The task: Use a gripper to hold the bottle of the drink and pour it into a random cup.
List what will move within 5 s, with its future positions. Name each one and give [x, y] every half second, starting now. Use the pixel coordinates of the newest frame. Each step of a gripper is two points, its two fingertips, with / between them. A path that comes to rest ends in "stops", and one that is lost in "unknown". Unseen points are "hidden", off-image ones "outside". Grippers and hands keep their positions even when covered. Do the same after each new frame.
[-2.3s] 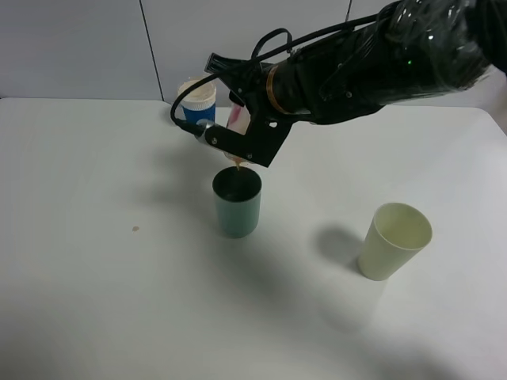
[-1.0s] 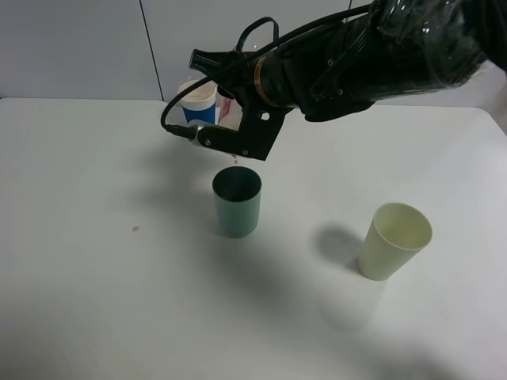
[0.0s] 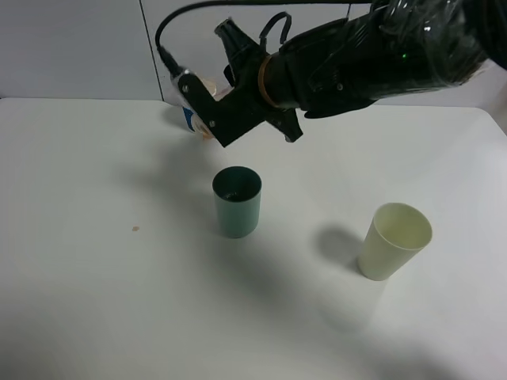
clear plastic drink bottle: [252, 92] [278, 69] [312, 64] [338, 83] [364, 102] [380, 114] [383, 119] [386, 123] [387, 125] [384, 129] [383, 129]
black robot gripper: [220, 27]/[292, 138] [285, 47]/[258, 123] [321, 63]/[277, 95] [344, 86]/[307, 112] [367, 110]/[337, 130] [381, 126]/[355, 142] [382, 130]/[358, 147] [384, 134]/[360, 150] [384, 134]/[360, 150] [380, 138]/[357, 154] [377, 137]/[357, 155]

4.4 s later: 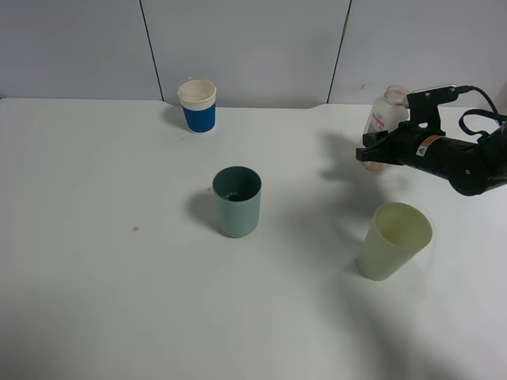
black robot gripper: [380, 138]/[357, 154] [379, 138]/[357, 155] [357, 141]/[359, 161] [357, 123]/[368, 142] [380, 80]/[394, 102] outside outside outside outside outside outside

